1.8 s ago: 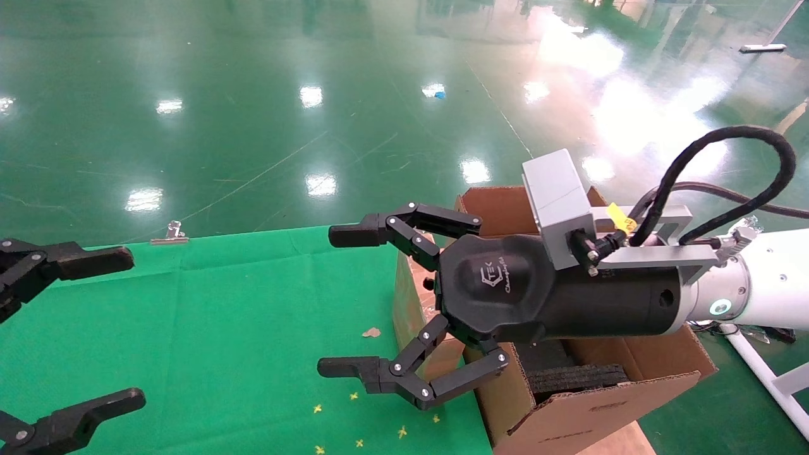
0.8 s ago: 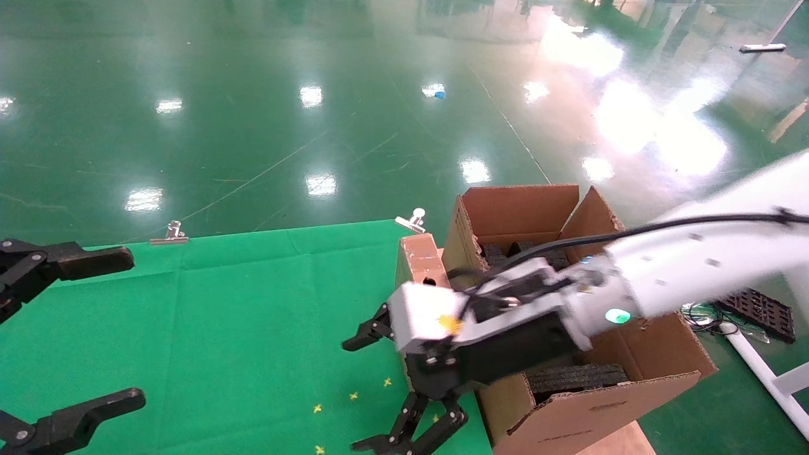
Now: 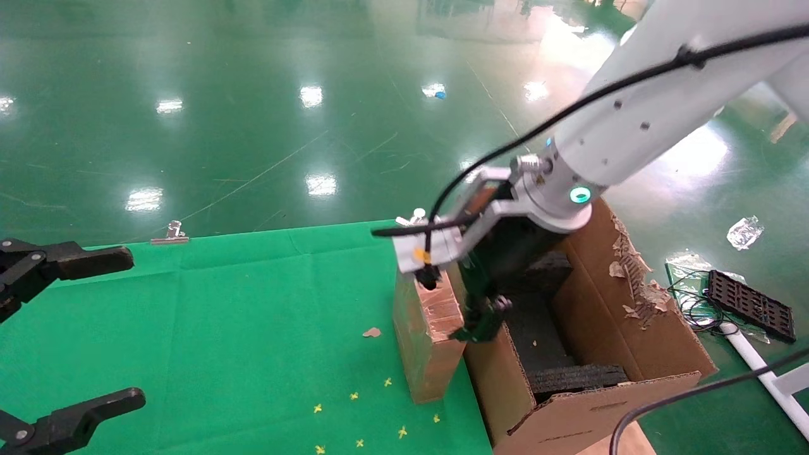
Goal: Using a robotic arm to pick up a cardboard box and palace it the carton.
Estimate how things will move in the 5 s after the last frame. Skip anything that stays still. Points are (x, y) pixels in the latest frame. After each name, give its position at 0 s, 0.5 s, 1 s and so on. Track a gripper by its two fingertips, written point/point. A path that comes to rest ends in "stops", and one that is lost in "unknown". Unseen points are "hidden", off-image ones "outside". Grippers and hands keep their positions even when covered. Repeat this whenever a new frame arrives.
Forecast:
small brown cardboard box: (427, 318) (427, 318) (427, 318) (430, 318) (433, 318) (434, 306) (427, 118) (550, 184) (620, 241) (622, 273) (611, 295)
robot's left gripper: outside/(28, 319) outside/(28, 319) outside/(28, 319) outside/(28, 319) outside/(30, 320) (48, 442)/(42, 328) (65, 405)/(61, 348) (70, 382)/(69, 367) (70, 382)/(68, 366) (65, 406)/(61, 347) (47, 442)/(42, 327)
robot's right gripper: (438, 339)/(423, 280) (452, 332)/(449, 277) (422, 298)/(453, 269) (417, 310)/(451, 284) (424, 320)/(454, 294) (428, 318)/(449, 300) (447, 162)/(457, 155) (576, 148)/(585, 145) (620, 235)/(630, 233) (627, 273)/(637, 272) (616, 295)/(625, 293)

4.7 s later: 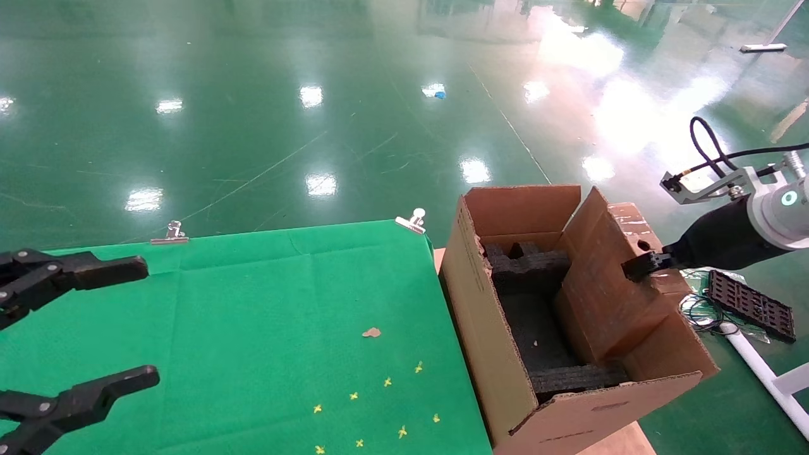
small brown cardboard box: (621, 282) (605, 302) (596, 303) (587, 304) (584, 308) (581, 318) (571, 325) stops
robot's left gripper: (60, 419)/(55, 339) (41, 451)/(36, 323) outside/(28, 319) stops
robot's right gripper: (626, 279)/(636, 278) (609, 301)/(618, 299) (584, 317)/(591, 315) (578, 314)/(585, 311) (576, 309)/(592, 303) (568, 245)/(598, 233) (555, 160)/(593, 143) (478, 186)/(509, 165) (405, 224)/(430, 194) (356, 268)/(374, 218) (337, 346)/(344, 255)

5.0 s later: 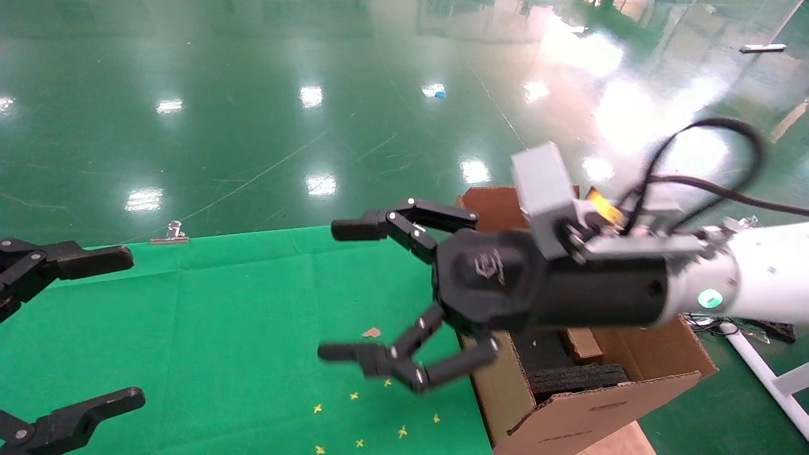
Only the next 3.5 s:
robot's right gripper: (337, 346)/(344, 255) (338, 383)/(340, 273) (338, 373)/(341, 268) stops

